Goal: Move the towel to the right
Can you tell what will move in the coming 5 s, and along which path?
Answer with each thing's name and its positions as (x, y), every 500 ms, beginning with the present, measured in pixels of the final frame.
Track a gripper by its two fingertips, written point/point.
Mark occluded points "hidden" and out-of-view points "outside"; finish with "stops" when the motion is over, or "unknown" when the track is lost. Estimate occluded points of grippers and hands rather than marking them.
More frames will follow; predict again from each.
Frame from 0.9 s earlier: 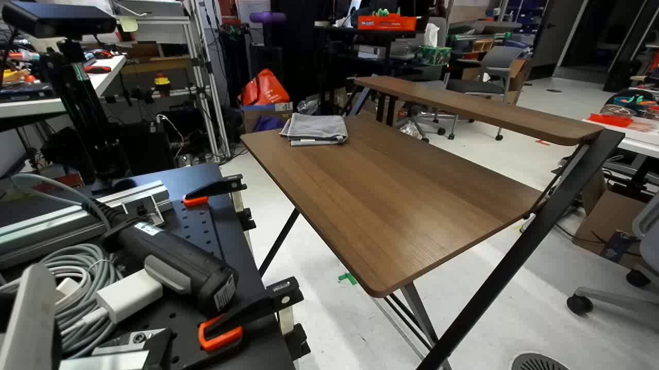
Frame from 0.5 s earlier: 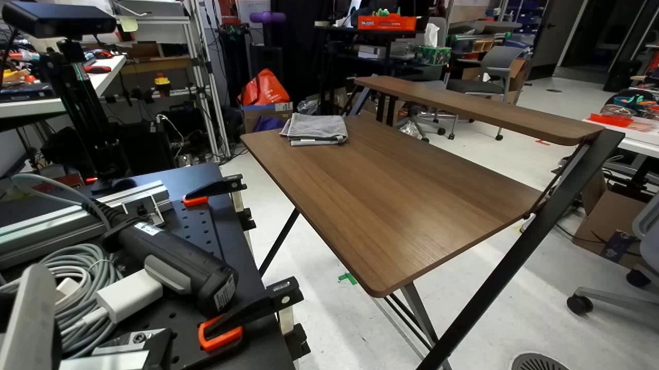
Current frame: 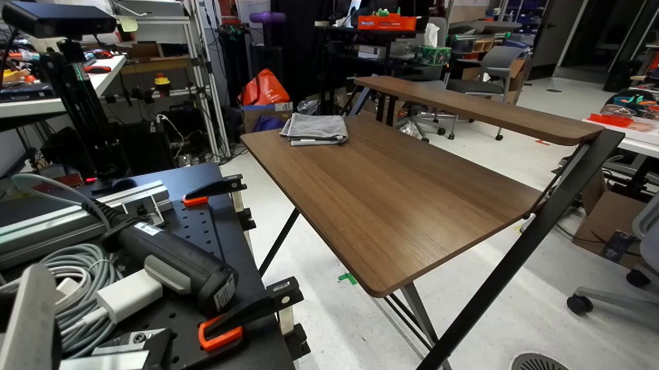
black robot gripper: outside outside outside (304, 66)/(283, 57) (318, 95)/(295, 83) (315, 108)/(294, 95) (312, 121)/(293, 106) (311, 130)/(294, 115) (314, 132)/(299, 118) (317, 134)/(303, 121) (324, 138)/(310, 126)

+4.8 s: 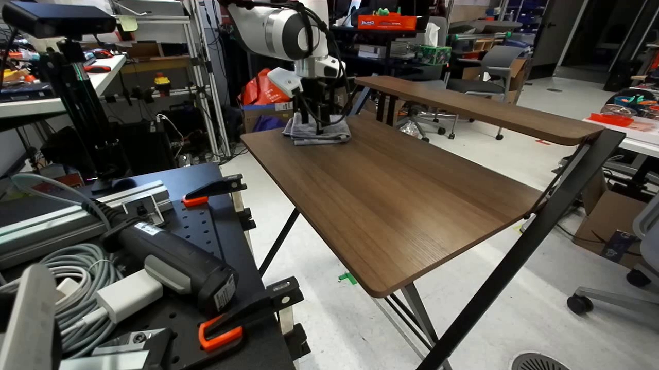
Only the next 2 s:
grey folded towel: (317, 128) (328, 136) (339, 143) (348, 155) (355, 171)
black robot gripper: (319, 135)/(306, 123) (330, 142)/(316, 130) (342, 150)/(326, 136) (349, 158)/(335, 142) (355, 166)/(343, 148)

